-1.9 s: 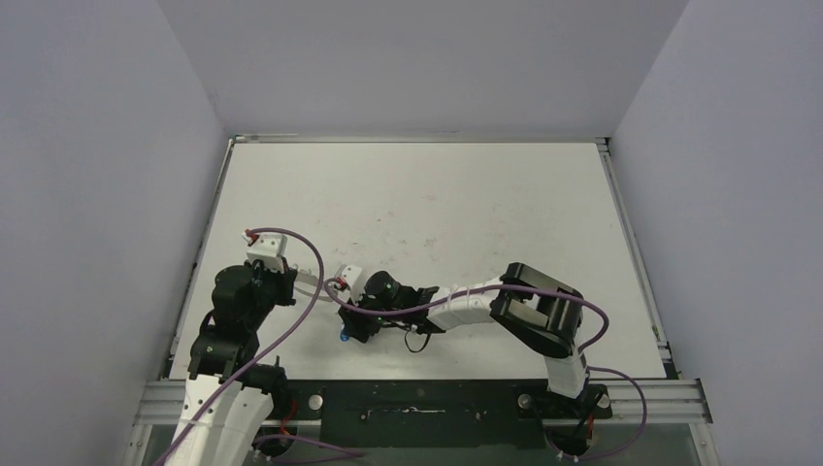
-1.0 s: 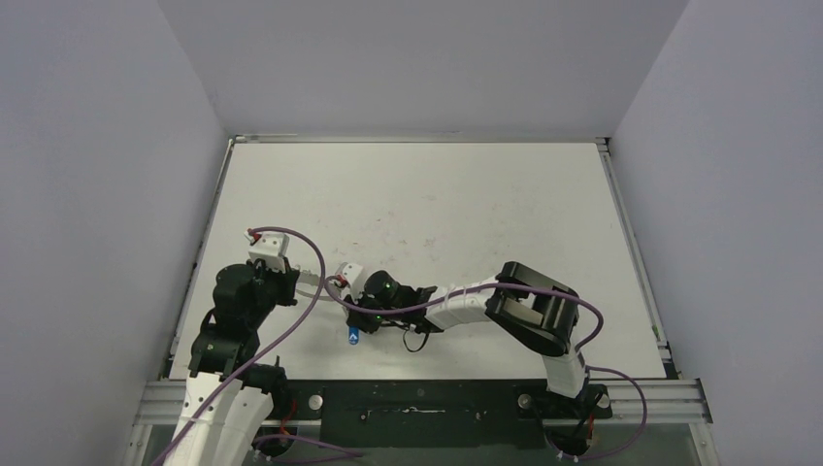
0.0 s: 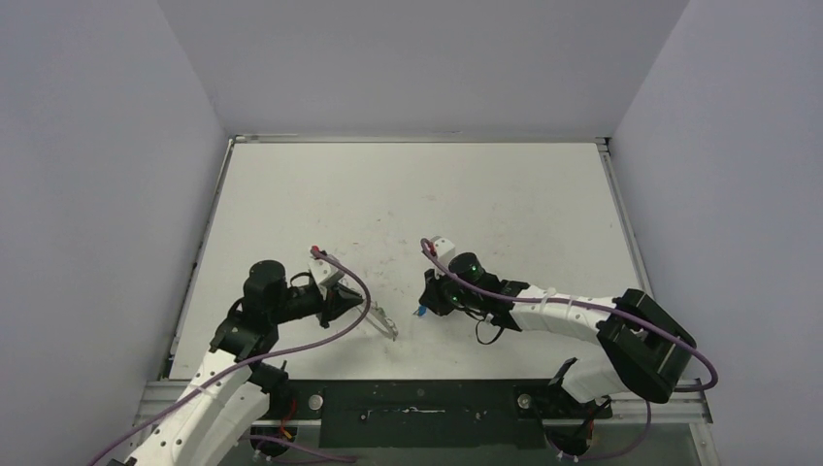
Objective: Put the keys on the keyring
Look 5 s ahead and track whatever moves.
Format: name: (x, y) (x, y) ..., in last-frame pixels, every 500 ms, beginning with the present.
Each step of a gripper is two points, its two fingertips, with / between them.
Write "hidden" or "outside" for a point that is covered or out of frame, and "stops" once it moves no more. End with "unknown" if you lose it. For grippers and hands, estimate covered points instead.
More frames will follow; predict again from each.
robot's left gripper: (361, 296)/(362, 299) (373, 313)/(373, 316) stops
robot's right gripper: (421, 300)/(423, 299) (429, 305)/(441, 299) (432, 306)/(445, 300) (433, 314)/(438, 310) (433, 313)/(442, 306) (430, 314)/(439, 307) (432, 311)/(434, 309) (428, 304)/(436, 297) (430, 312)/(439, 303) (432, 304)/(434, 302) (434, 296)/(436, 294)

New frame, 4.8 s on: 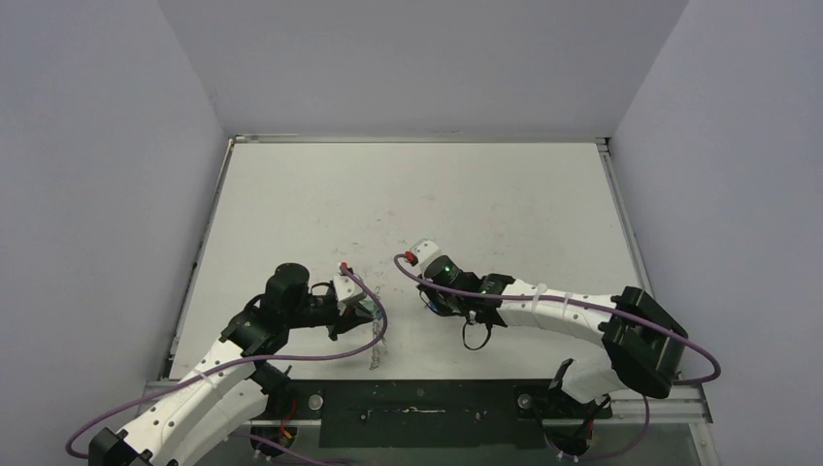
blue-tagged key: (430, 306) (430, 304) (416, 314) (403, 316) (390, 316) (380, 324) (381, 324) (382, 322) (380, 320) (381, 321) hidden
robot's right gripper: (434, 297)/(436, 295) (430, 300)/(432, 298) (416, 312)/(418, 310) (399, 314)/(400, 312) (384, 317)/(385, 315) (377, 320)/(378, 317) (379, 315)/(380, 313) (382, 316)/(383, 314) (386, 326)/(398, 301) (386, 328)/(390, 302) (378, 319)/(380, 304)

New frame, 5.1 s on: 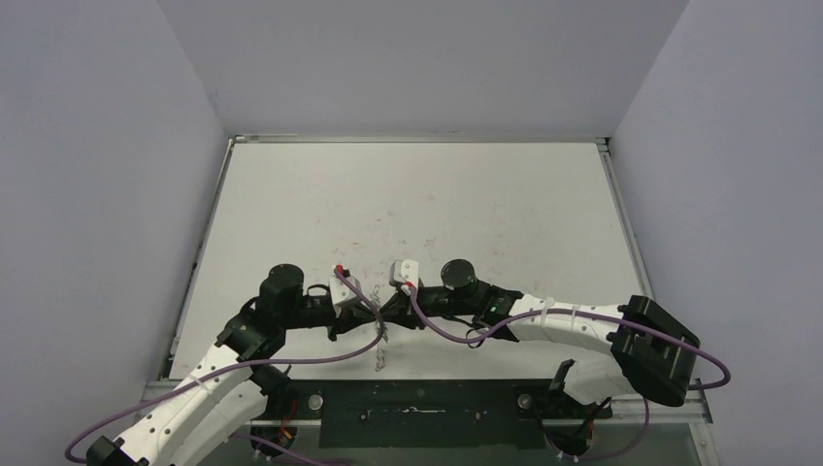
metal keyring plate: (381, 331) (378, 331) (377, 332) (404, 337) (421, 335) (423, 336) (424, 336) (425, 337) (425, 334) stops
green-tagged key: (374, 308) (377, 306) (378, 306) (392, 311) (414, 315) (420, 317) (422, 318) (422, 318) (423, 313) (417, 309) (417, 307)
robot's left gripper: (375, 315)/(376, 318) (375, 316)/(376, 319) (375, 317)/(376, 320) (379, 300)/(381, 307) (411, 323)/(413, 331) (420, 316)/(422, 325) (425, 321)/(425, 328) (426, 327)/(426, 331) (423, 320)/(424, 324) stops
robot's right gripper: (378, 317)/(379, 311) (377, 321)/(377, 313) (377, 320)/(377, 317) (400, 324)/(401, 321) (422, 324)/(423, 322) (425, 328)/(425, 325) (426, 329)/(426, 326) (426, 333)/(427, 325) (429, 322)/(432, 304) (427, 323)/(428, 308) (420, 317)/(420, 314)

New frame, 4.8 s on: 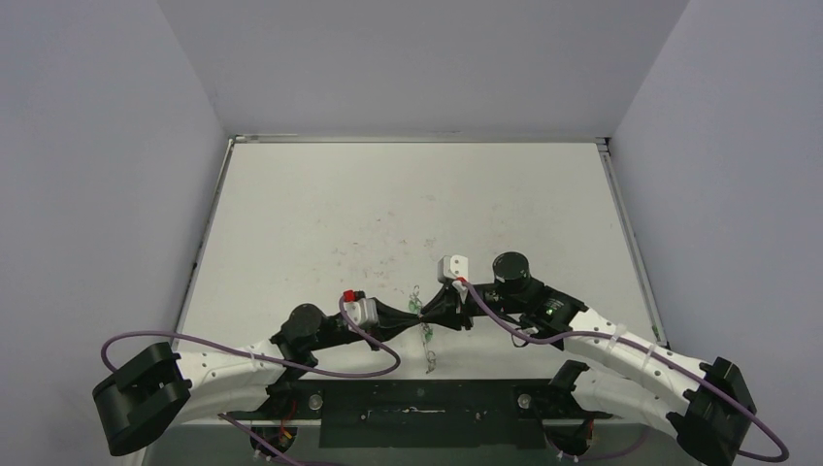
robot's right gripper: (421, 317)/(421, 311) (422, 317)/(422, 314) (425, 318)/(425, 315) (421, 329)/(421, 326) (420, 331)/(420, 328) (416, 330)/(418, 309) (421, 325)/(420, 311) (413, 323)/(412, 314) (413, 322)/(413, 319) (424, 319)/(424, 316) (422, 331)/(422, 328)

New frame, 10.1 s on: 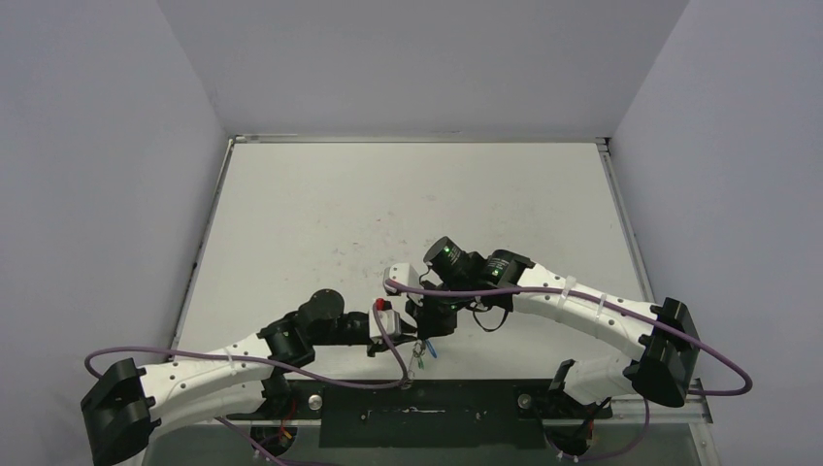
blue-tagged key: (431, 349) (422, 344) (415, 339) stops
robot's left gripper: (417, 330)/(418, 337) (416, 332)/(416, 335) (408, 334)/(408, 337) (408, 331)/(409, 334) (408, 331)/(409, 334) (408, 330)/(408, 333) (407, 330)/(408, 333) (407, 330)/(408, 333) (407, 330)/(407, 333) (405, 328)/(406, 331) (402, 322)/(404, 333)
robot's right gripper: (419, 337)/(419, 334) (417, 336)/(418, 325) (423, 334)/(425, 310) (415, 335)/(415, 316) (413, 329)/(413, 327) (415, 330)/(415, 327) (415, 332)/(415, 324) (413, 331)/(412, 317) (408, 332)/(407, 322) stops

